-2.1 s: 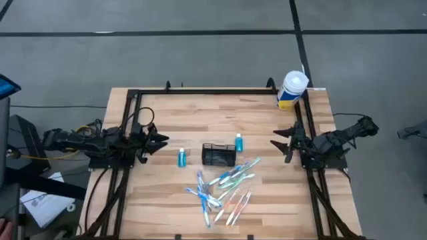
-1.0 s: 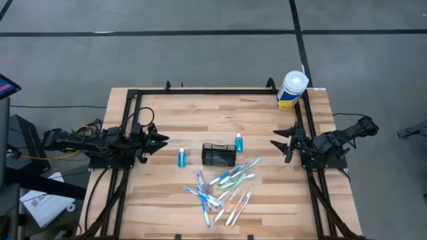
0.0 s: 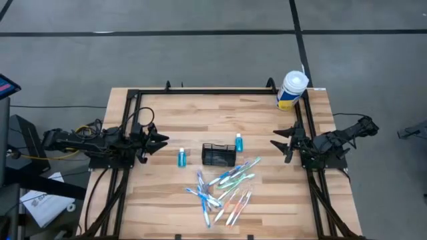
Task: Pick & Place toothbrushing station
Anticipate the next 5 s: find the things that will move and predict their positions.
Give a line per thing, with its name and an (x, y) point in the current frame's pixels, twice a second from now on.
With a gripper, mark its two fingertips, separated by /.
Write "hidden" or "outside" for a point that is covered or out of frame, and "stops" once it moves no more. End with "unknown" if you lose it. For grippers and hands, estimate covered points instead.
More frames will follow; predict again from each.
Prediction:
robot's left gripper: (170, 139)/(168, 143) (170, 139)/(168, 143) (170, 139)/(168, 143) (170, 139)/(168, 143) (170, 139)/(168, 143) (170, 139)/(168, 143) (170, 139)/(168, 143) (169, 137)/(168, 142) (164, 122)/(164, 126) (109, 113)/(104, 119) (164, 113)/(162, 118)
robot's right gripper: (271, 140)/(273, 131) (271, 140)/(273, 131) (271, 140)/(273, 131) (271, 139)/(274, 129) (271, 139)/(274, 129) (271, 148)/(271, 138) (275, 140)/(274, 131) (284, 132)/(281, 124) (289, 124)/(285, 119) (297, 115)/(293, 110) (296, 112)/(292, 107)

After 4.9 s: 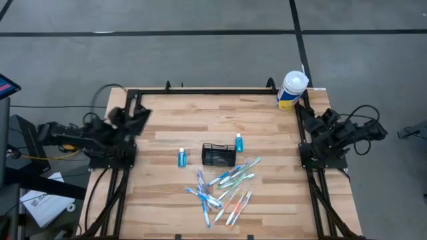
robot's left gripper: (155, 111)/(153, 116) (175, 115)/(173, 119) (199, 127)/(199, 131) (203, 131)/(204, 135) (199, 129)/(200, 133) (195, 119)/(196, 122) (194, 117)/(196, 121) (194, 121)/(195, 124) stops
robot's right gripper: (300, 111)/(296, 105) (285, 116)/(281, 111) (262, 101)/(262, 93) (235, 88)/(239, 79) (231, 93)/(235, 87) (249, 114)/(257, 110) (245, 123)/(254, 121) (236, 130)/(245, 130) (234, 133)/(243, 132) (233, 133)/(242, 132) (235, 137)/(242, 137)

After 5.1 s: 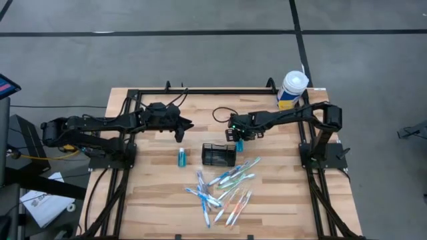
robot's left gripper: (192, 122)/(193, 125) (191, 122)/(193, 125) (190, 124)/(192, 127) (190, 123)/(191, 126) (189, 123)/(191, 126) (192, 132)/(193, 136) (186, 147)/(189, 150) (175, 141)/(181, 143) (174, 149)/(180, 150) (179, 151)/(185, 152) (180, 153)/(186, 153)
robot's right gripper: (235, 139)/(242, 138) (235, 138)/(242, 138) (235, 136)/(241, 136) (236, 134)/(238, 134) (236, 135)/(238, 135) (230, 128)/(236, 126) (236, 141)/(240, 137) (240, 142)/(244, 137) (240, 143)/(243, 138) (240, 143)/(243, 137) (241, 133)/(244, 128)

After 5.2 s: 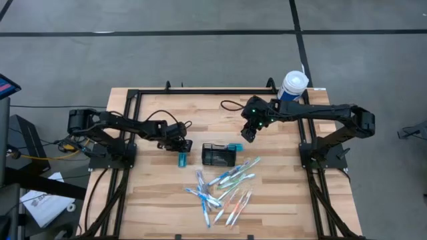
small blue mouthwash bottle: (182, 158) (184, 156) (192, 145) (200, 130) (210, 124) (218, 142) (220, 151) (219, 153) (219, 156) stops
robot's left gripper: (181, 153)/(185, 153) (184, 153)/(186, 153) (192, 134)/(194, 134) (199, 115)/(201, 116) (211, 118)/(212, 121) (219, 139)/(220, 142) (221, 144)/(222, 147) (221, 148)/(222, 151) (221, 146)/(222, 153) (221, 138)/(222, 144) (205, 113)/(206, 118)
robot's right gripper: (241, 132)/(244, 127) (240, 128)/(243, 123) (241, 122)/(244, 118) (243, 116)/(247, 112) (241, 113)/(244, 109) (240, 112)/(243, 108) (239, 115)/(241, 111) (239, 116)/(241, 111) (238, 118)/(240, 114) (234, 113)/(236, 109) (239, 120)/(240, 115)

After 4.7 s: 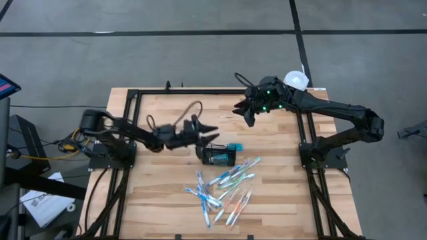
small blue mouthwash bottle: (233, 147) (233, 147) (233, 147) (233, 147) (231, 145) (228, 137) (221, 121) (215, 105) (212, 100) (210, 98) (212, 96)
robot's left gripper: (218, 127)/(219, 133) (198, 118)/(200, 122) (203, 131)/(204, 135) (204, 132)/(205, 136) (204, 132)/(205, 136) (204, 129)/(205, 133) (202, 106)/(204, 108) (201, 96)/(203, 98) (200, 92)/(202, 94) (201, 91)/(202, 93) (213, 89)/(214, 91)
robot's right gripper: (233, 112)/(234, 107) (241, 126)/(243, 122) (242, 137)/(244, 133) (239, 150)/(240, 146) (238, 149)/(238, 147) (237, 135)/(237, 134) (227, 116)/(227, 115) (218, 106)/(218, 105) (216, 106)/(217, 105) (215, 104)/(215, 103) (214, 103)/(215, 102)

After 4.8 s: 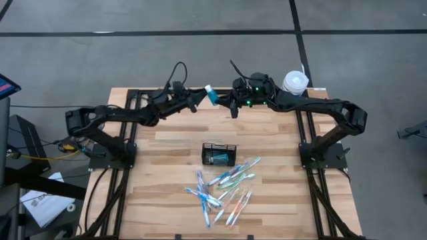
small blue mouthwash bottle: (212, 95) (212, 96) (213, 91) (211, 91) (206, 89) (202, 86) (201, 87) (202, 90) (203, 95) (207, 110) (209, 110)
robot's left gripper: (209, 91)/(210, 93) (206, 85)/(207, 87) (205, 89)/(206, 92) (206, 88)/(207, 91) (206, 87)/(207, 90) (204, 85)/(205, 88) (204, 85)/(205, 88) (204, 85)/(205, 87) (207, 94)/(207, 96) (211, 112)/(211, 114) (213, 106)/(213, 109)
robot's right gripper: (214, 103)/(215, 102) (217, 99)/(217, 99) (215, 97)/(216, 96) (212, 100)/(213, 99) (198, 101)/(198, 100) (204, 92)/(205, 91) (205, 95)/(206, 94) (206, 95)/(206, 94) (219, 92)/(221, 85) (218, 103)/(218, 98) (210, 105)/(210, 99)

